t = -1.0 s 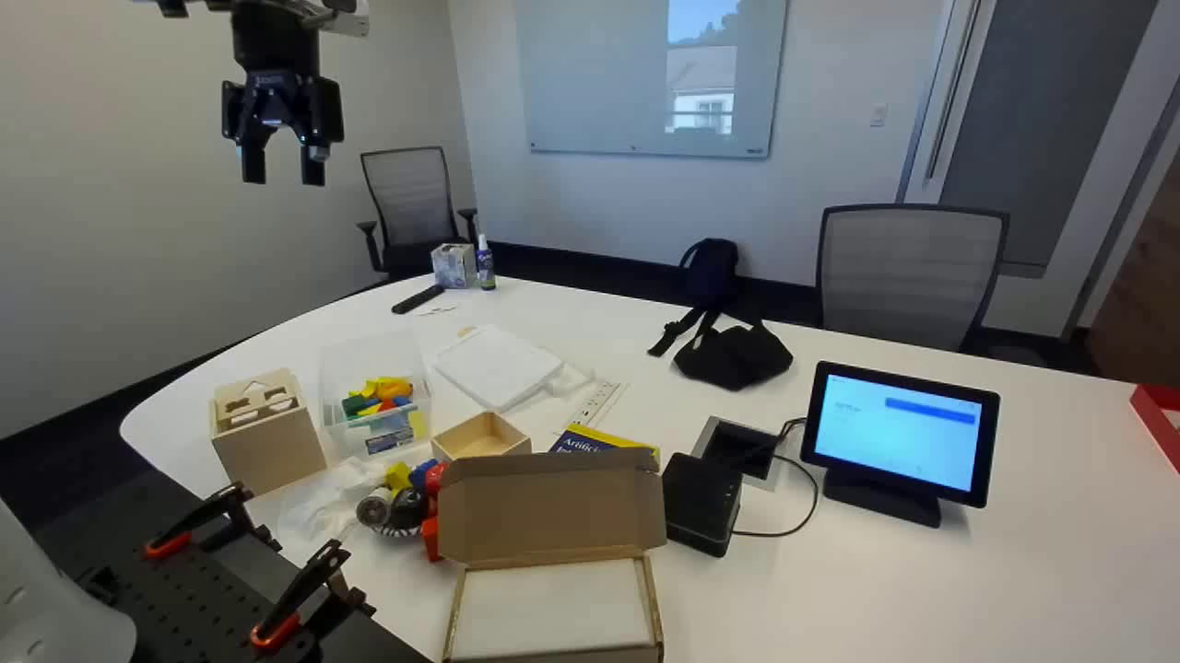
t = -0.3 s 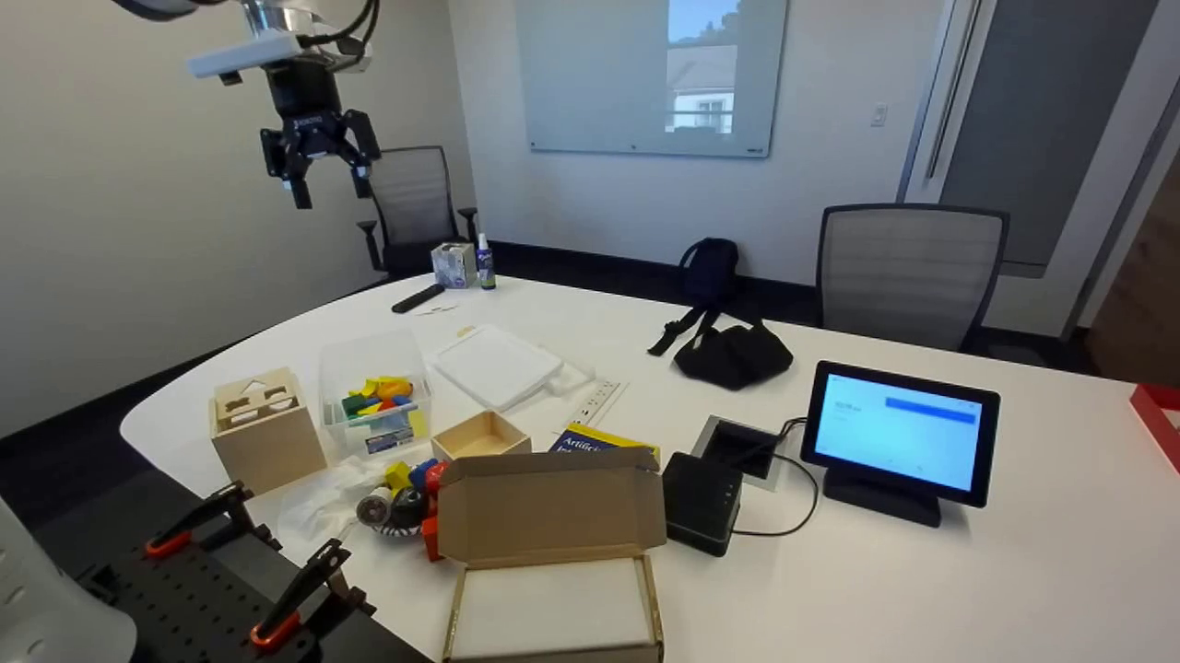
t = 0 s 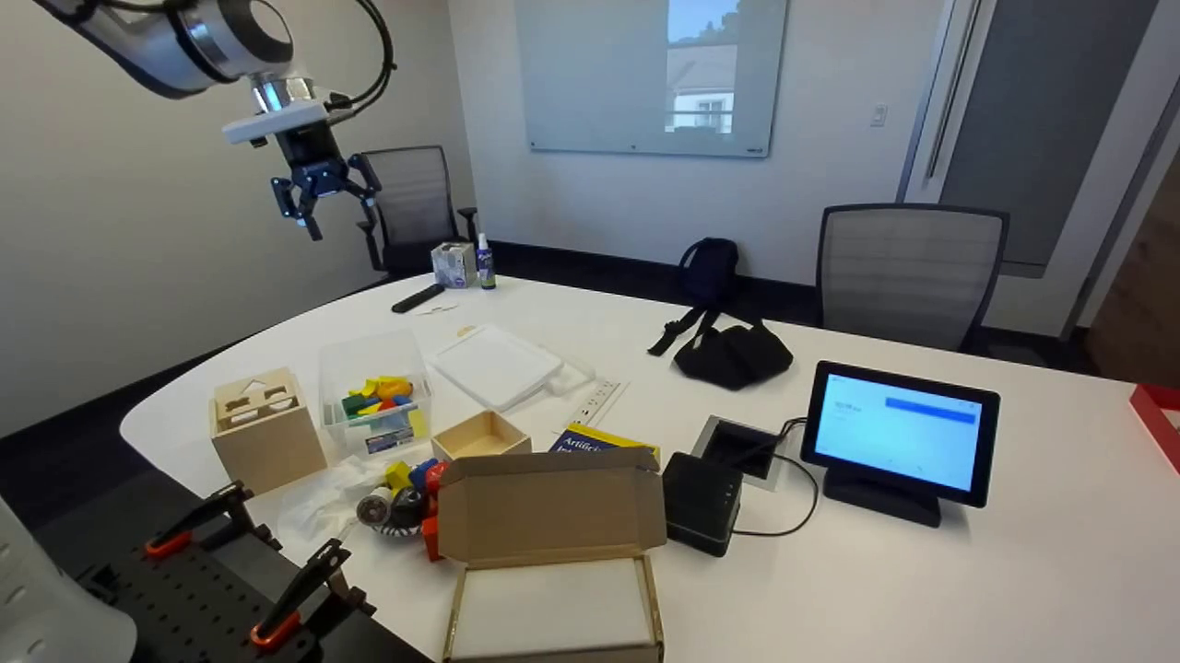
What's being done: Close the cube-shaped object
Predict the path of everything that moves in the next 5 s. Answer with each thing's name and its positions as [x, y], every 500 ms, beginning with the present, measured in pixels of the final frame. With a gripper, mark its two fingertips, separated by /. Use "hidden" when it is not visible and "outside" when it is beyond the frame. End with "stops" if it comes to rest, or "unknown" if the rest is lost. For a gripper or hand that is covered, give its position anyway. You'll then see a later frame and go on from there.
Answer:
gripper: [371, 226]/[320, 241] [326, 264]/[276, 278] [295, 293]/[244, 307] [278, 325]/[228, 336] [278, 350]/[227, 361] [281, 359]/[231, 371] [287, 359]/[238, 372] [277, 370]/[227, 380] [274, 378]/[222, 386] [269, 384]/[214, 390] [268, 386]/[213, 391]

